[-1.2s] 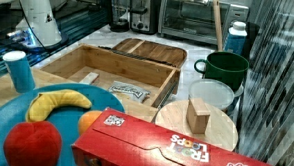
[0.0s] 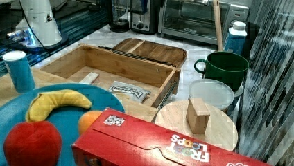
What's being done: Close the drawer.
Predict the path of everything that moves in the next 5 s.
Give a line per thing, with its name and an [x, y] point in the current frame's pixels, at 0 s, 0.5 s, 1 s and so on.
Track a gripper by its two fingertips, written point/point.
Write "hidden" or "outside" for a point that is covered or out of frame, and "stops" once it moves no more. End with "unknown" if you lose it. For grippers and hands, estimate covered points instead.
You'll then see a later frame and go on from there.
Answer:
wooden drawer: [112, 81] [112, 81] [112, 81] [111, 81] [110, 82] [106, 85] [95, 95] [84, 105] [72, 116] [67, 121] [67, 121]
robot gripper: outside outside outside [154, 51]/[156, 50] [143, 56]/[145, 55] [133, 62]/[136, 61] [127, 71]/[129, 70] [120, 80]/[123, 79] [113, 91]/[116, 89] [110, 95]/[113, 94] [110, 95]/[113, 94]

